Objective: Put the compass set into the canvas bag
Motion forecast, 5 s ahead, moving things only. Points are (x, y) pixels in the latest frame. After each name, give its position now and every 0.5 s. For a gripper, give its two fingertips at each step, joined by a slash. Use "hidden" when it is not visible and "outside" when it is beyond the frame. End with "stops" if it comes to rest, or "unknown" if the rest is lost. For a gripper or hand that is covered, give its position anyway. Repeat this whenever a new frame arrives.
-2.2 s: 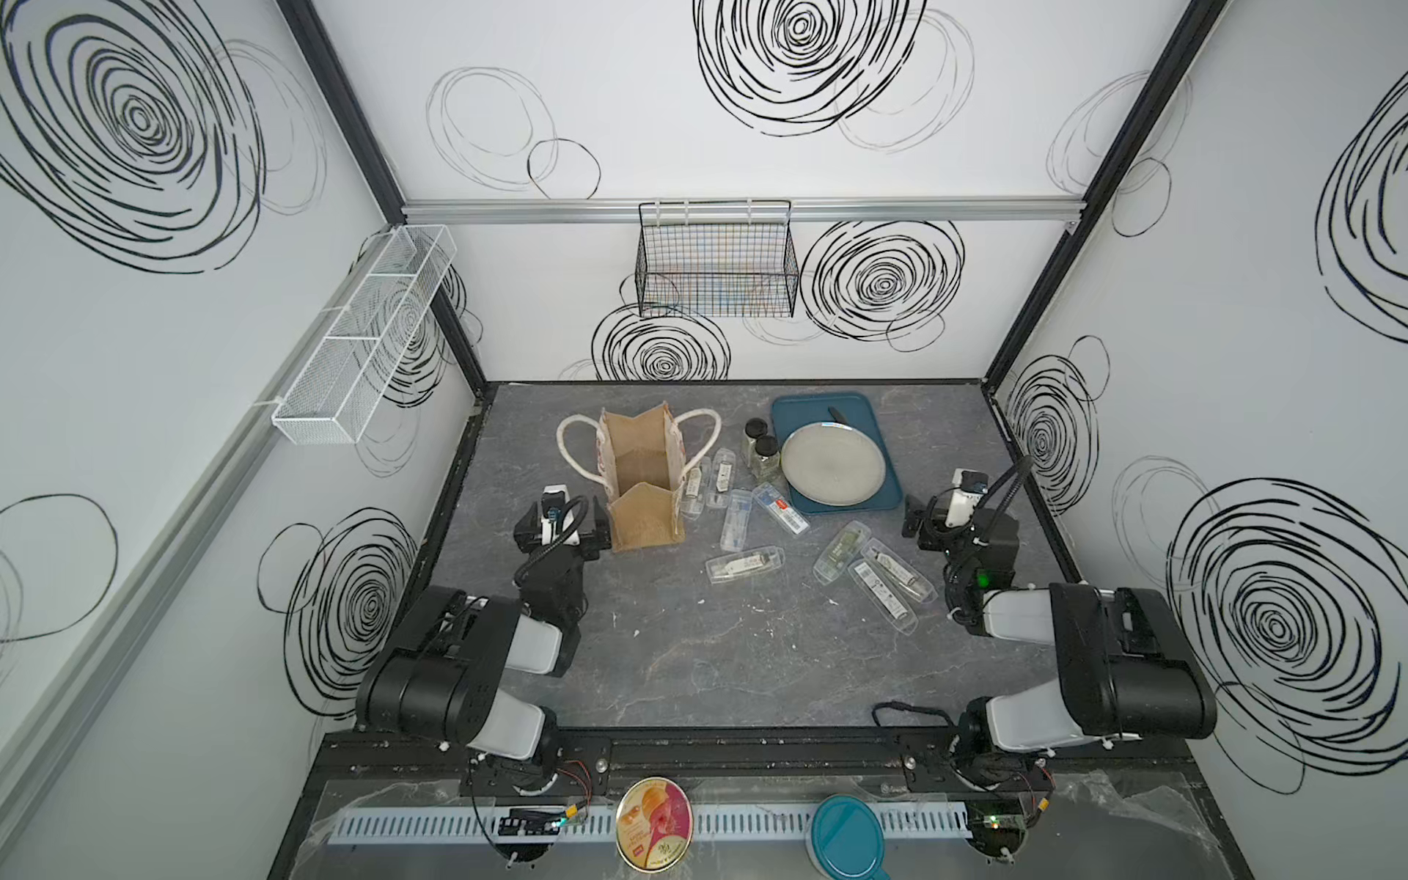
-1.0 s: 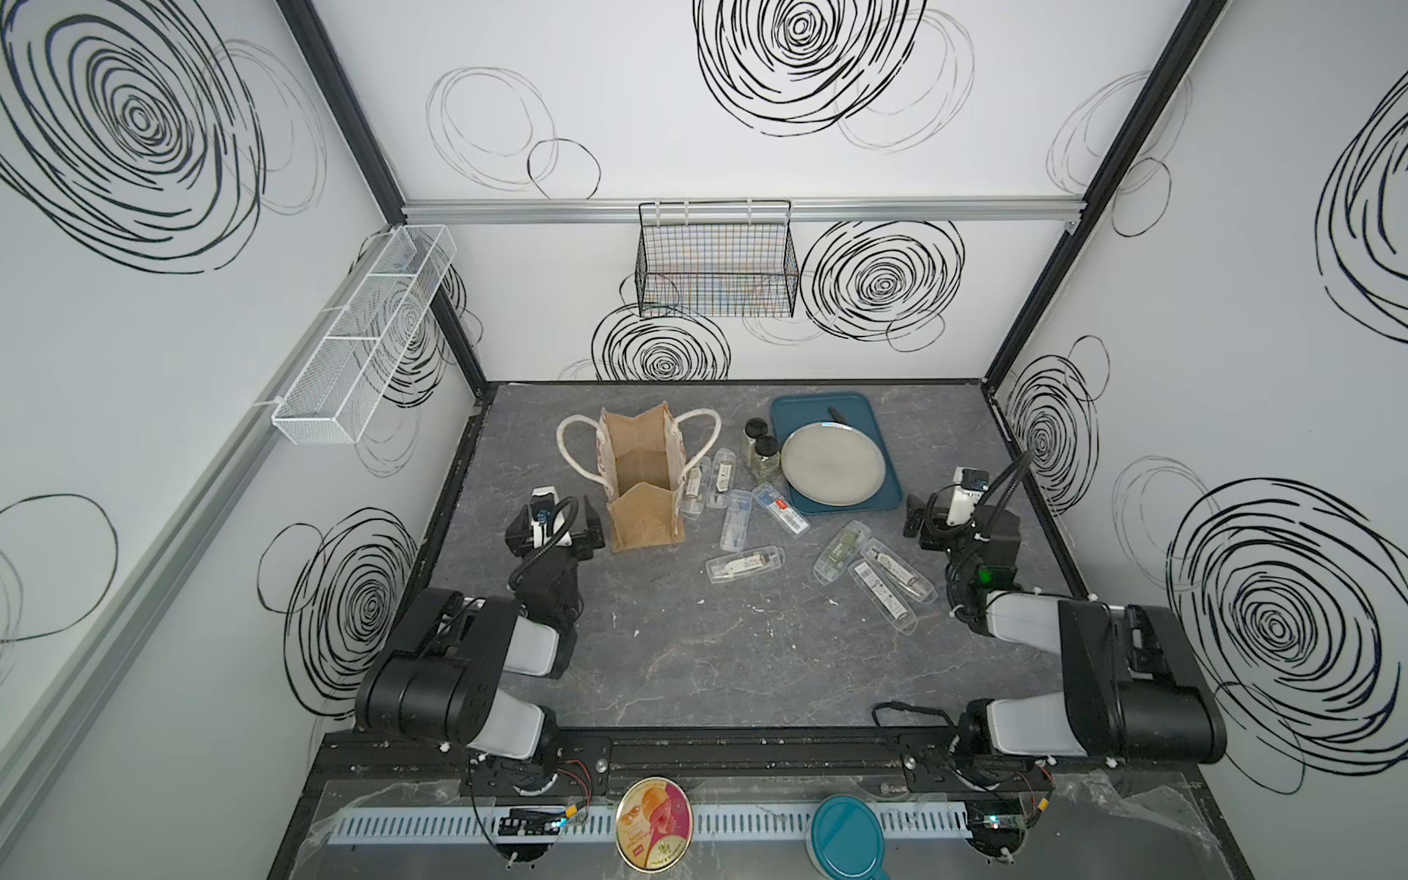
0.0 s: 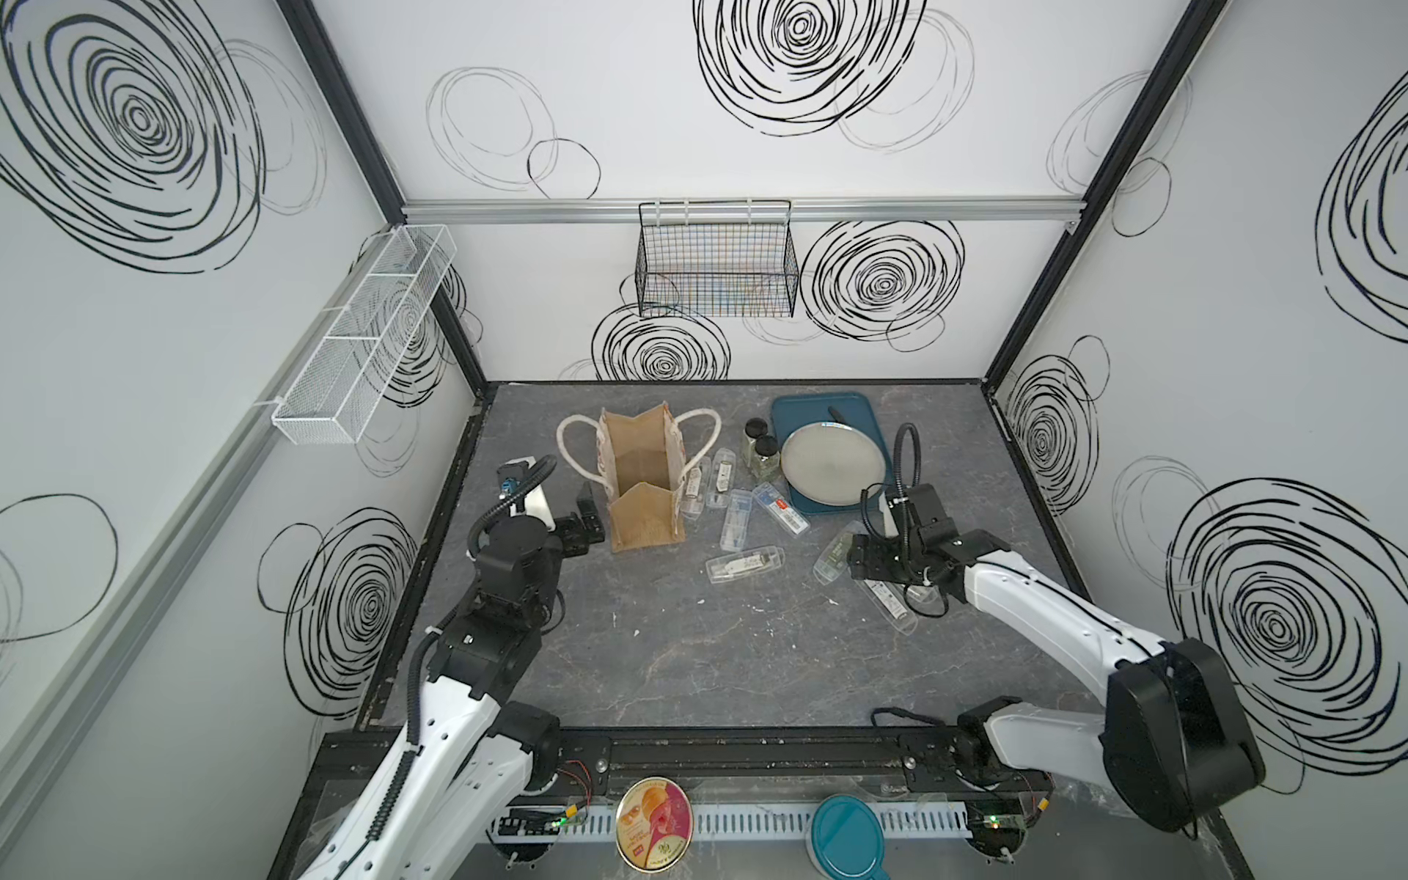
clear compass case with white label: (882, 592) (879, 593) (876, 596) (873, 595) (869, 570) (781, 507) (693, 445) (644, 419) (618, 423) (612, 433) (620, 454)
left gripper: (546, 488)/(590, 497) (575, 499)/(608, 505) (586, 503)/(614, 507) (580, 501)/(608, 504) (557, 495)/(581, 491) stops
right gripper: (851, 552)/(889, 557) (853, 574)/(889, 575) (855, 585)/(887, 584) (858, 584)/(884, 583) (854, 559)/(882, 559) (768, 507)/(794, 503) (683, 456)/(706, 447) (636, 437)/(658, 423) (611, 442)/(634, 427) (605, 452)/(629, 437) (613, 469)/(637, 455)

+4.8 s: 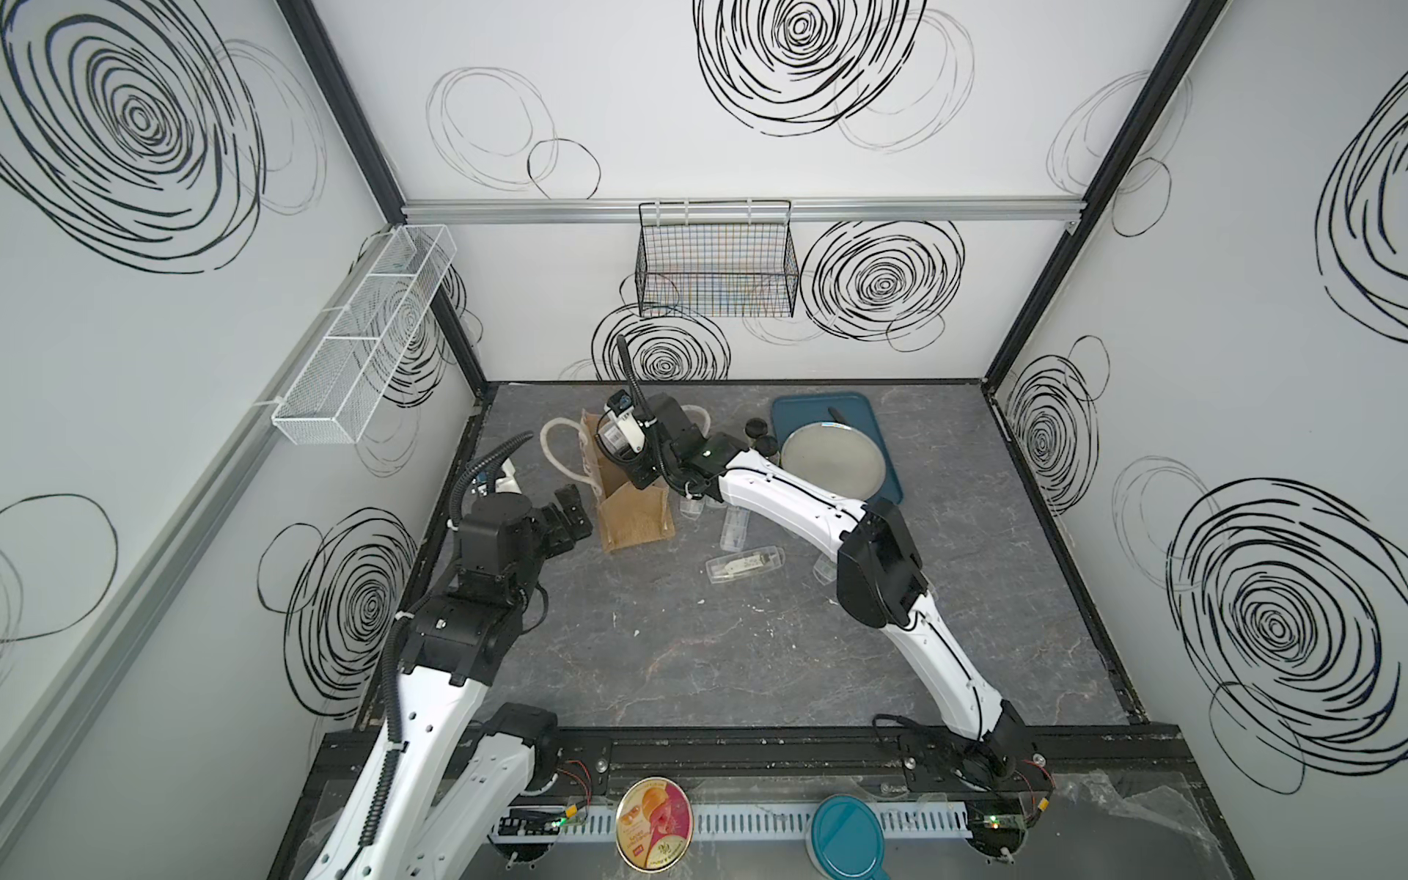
tan canvas bag: (629, 475) (638, 491) (645, 502) stops
clear compass case with white label: (616, 442) (627, 471) (638, 488) (645, 504) stops
clear compass case: hidden hidden hidden (900, 570) (900, 570) (900, 570) (899, 569) (896, 563) (899, 552) (865, 480) (689, 423)
left gripper: (552, 493)/(576, 486) (552, 497)/(576, 491) (552, 497)/(576, 491) (559, 497)/(583, 491) (598, 497)/(623, 495) (609, 496)/(634, 494) (615, 496)/(639, 493) (601, 498)/(625, 496) (576, 505)/(600, 503) (543, 510)/(568, 502) (537, 508)/(563, 500)
right gripper: (609, 460)/(634, 444) (618, 484)/(642, 471) (625, 495)/(656, 482) (638, 442)/(671, 431) (849, 477)/(882, 480) (865, 523)/(899, 522) (878, 559)/(912, 557) (880, 561)/(910, 560) (884, 552)/(912, 552) (848, 483)/(879, 483) (683, 448)/(708, 437)

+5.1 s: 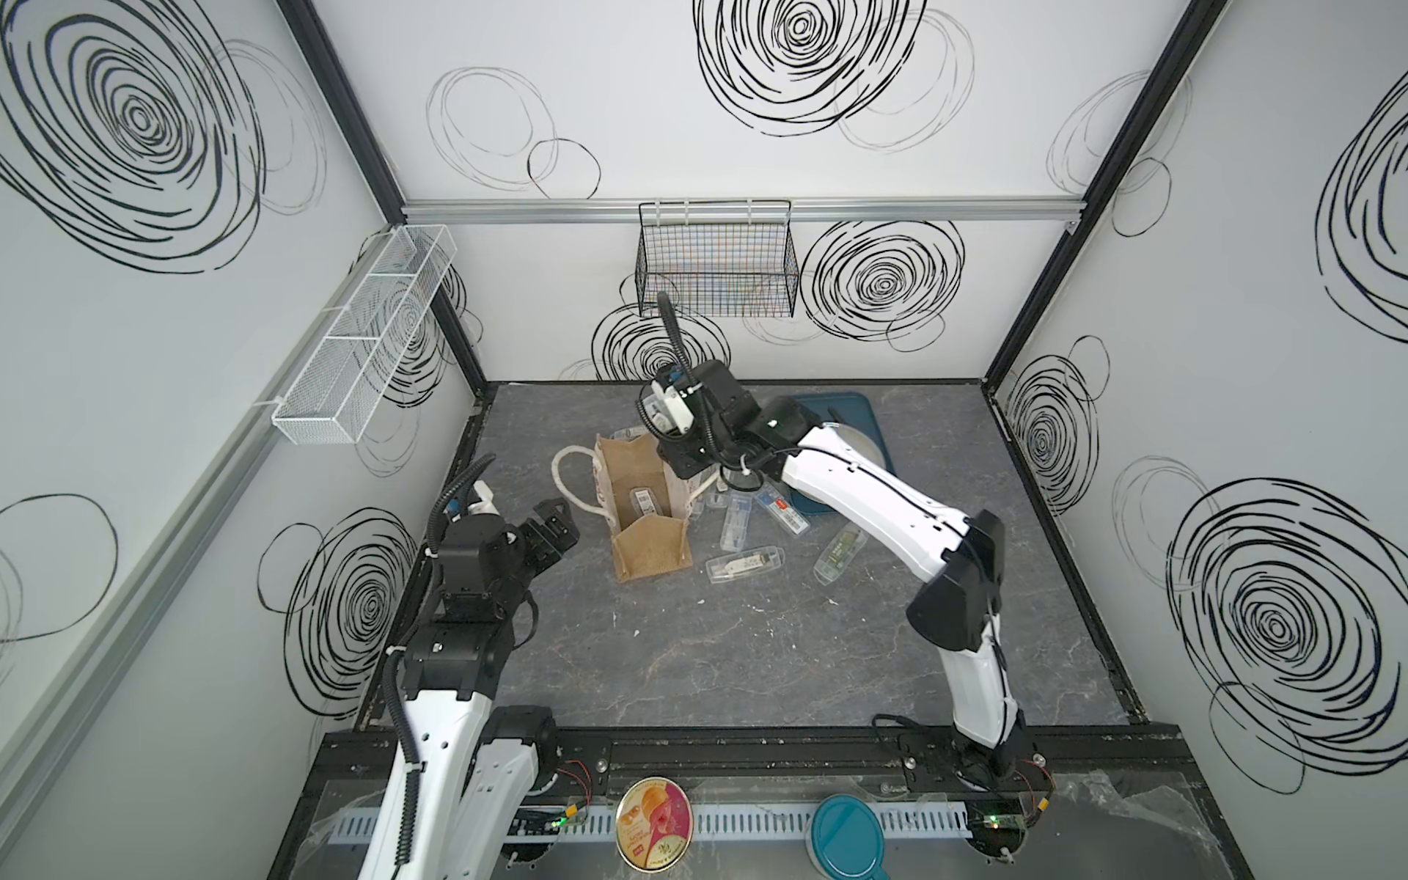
clear compass case: (662, 416) (637, 449) (625, 474) (628, 491) (631, 505) stops
clear compass case with green insert: (840, 552) (840, 552) (840, 552) (840, 552) (840, 552) (840, 552) (841, 552) (843, 552) (847, 554) (843, 540) (808, 497)
left gripper: (537, 508)/(563, 499) (555, 505)/(581, 499) (563, 499)/(589, 495) (575, 500)/(600, 496) (600, 501)/(624, 499) (614, 506)/(638, 504) (614, 505)/(638, 503) (613, 504)/(637, 502) (609, 504)/(633, 502) (590, 496)/(614, 493) (557, 485)/(583, 480)
right gripper: (658, 444)/(682, 431) (635, 474)/(659, 461) (621, 491)/(648, 477) (680, 481)/(716, 471) (801, 463)/(836, 464) (842, 524)/(877, 532) (833, 536)/(866, 546) (828, 540)/(859, 546) (832, 542)/(861, 546) (828, 530)/(857, 532) (793, 493)/(823, 490)

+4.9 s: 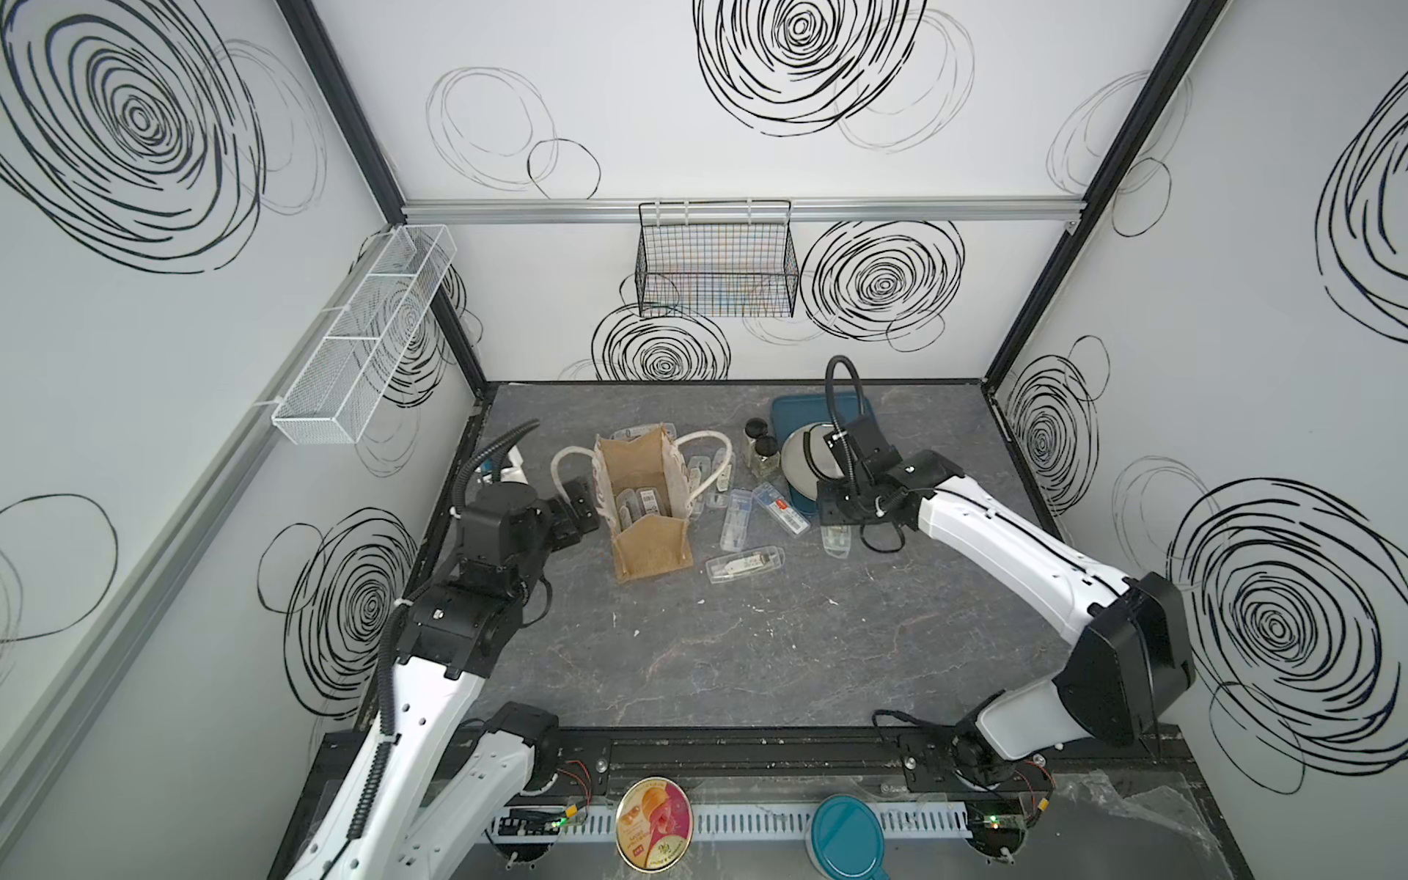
clear compass case with green insert: (834, 519) (715, 453) (633, 477) (646, 488) (655, 497) stops
left gripper: (563, 484)/(587, 480) (543, 489)/(571, 482) (543, 495)/(571, 488) (554, 493)/(580, 488) (583, 478)/(610, 474) (600, 479)/(624, 475) (592, 482)/(616, 477) stops
right gripper: (818, 510)/(849, 510) (702, 462)/(730, 452) (623, 492)/(650, 478) (627, 499)/(661, 484) (672, 442)/(705, 431) (797, 557)/(815, 532) (746, 579)/(748, 546) (735, 576)/(746, 550) (737, 586)/(751, 560) (742, 579)/(762, 557) (761, 583)/(781, 563)

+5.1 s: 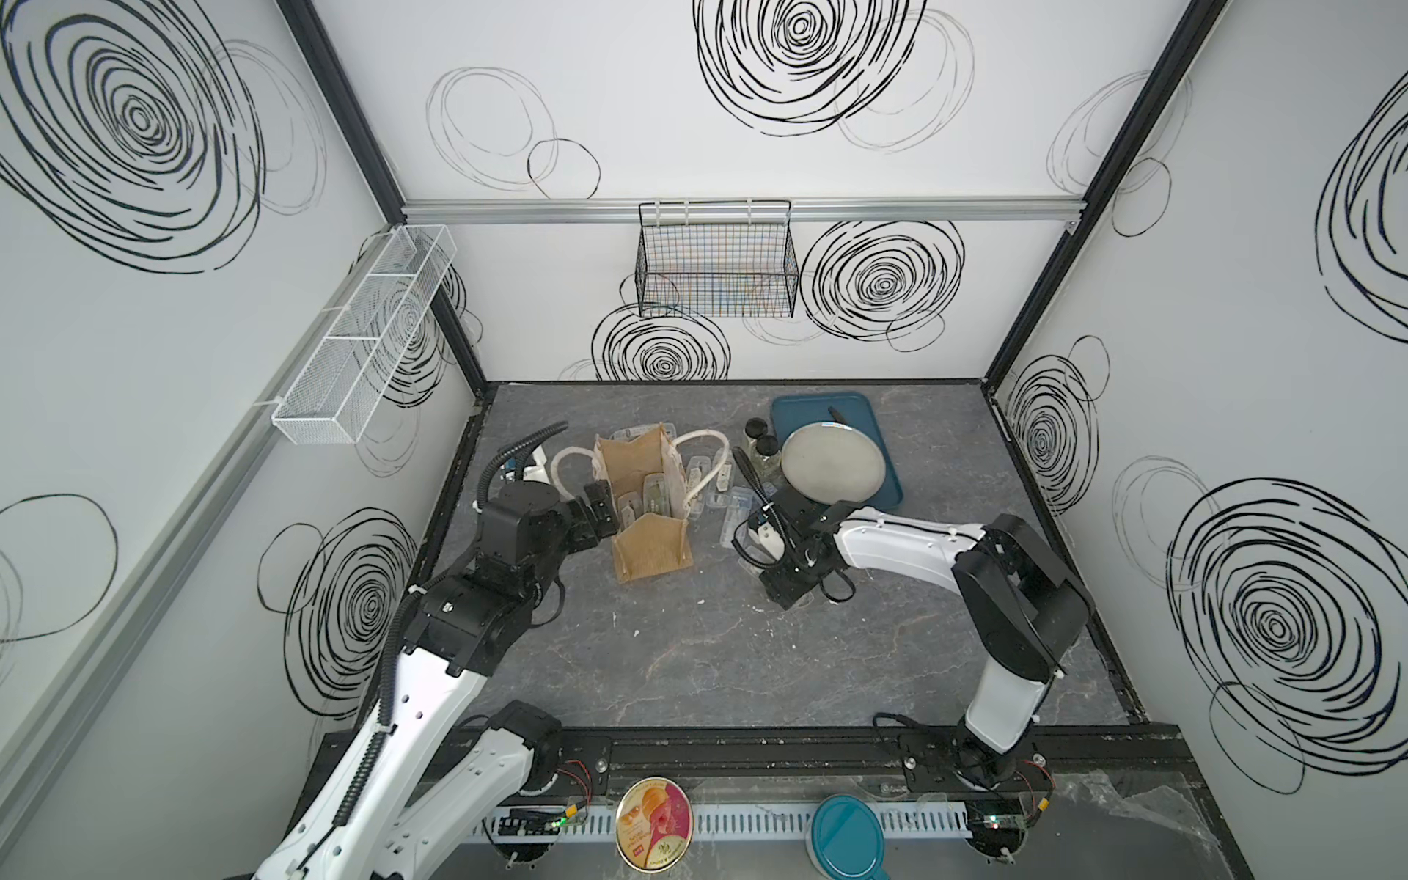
clear case with silver compass: (770, 563) (785, 568) (746, 444) (636, 438) (631, 469) (629, 500) stops
right gripper: (763, 583)/(783, 563) (774, 579)/(799, 563) (739, 469)/(766, 455) (635, 464)/(660, 449) (629, 490)/(654, 475) (636, 486)/(669, 469) (741, 444)/(774, 436) (777, 524)/(805, 510) (768, 524)/(796, 508) stops

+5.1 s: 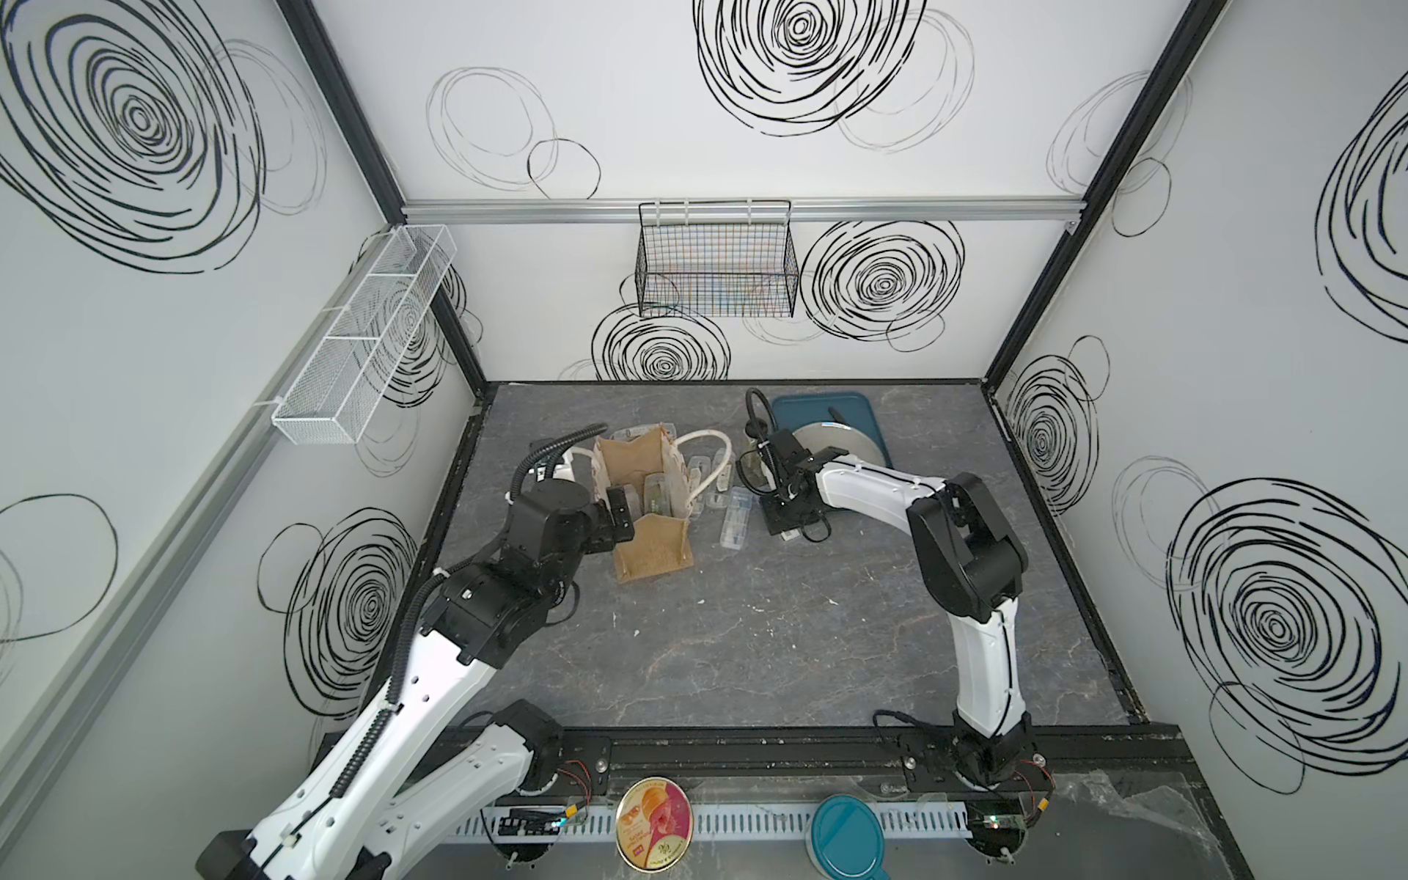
compass case with blue and red insert: (779, 510) (792, 524) (763, 447) (658, 420) (651, 451) (644, 482) (645, 497) stops
left gripper: (605, 493)/(625, 491) (572, 482)/(596, 477) (557, 493)/(583, 488) (565, 495)/(590, 491) (564, 494)/(589, 490) (563, 493)/(588, 489) (570, 495)/(594, 491) stops
right gripper: (766, 517)/(790, 506) (781, 528)/(803, 519) (759, 469)/(781, 458) (651, 444)/(673, 433) (640, 464)/(665, 451) (628, 483)/(658, 468) (669, 429)/(702, 418) (790, 508)/(825, 508) (726, 515)/(755, 517) stops

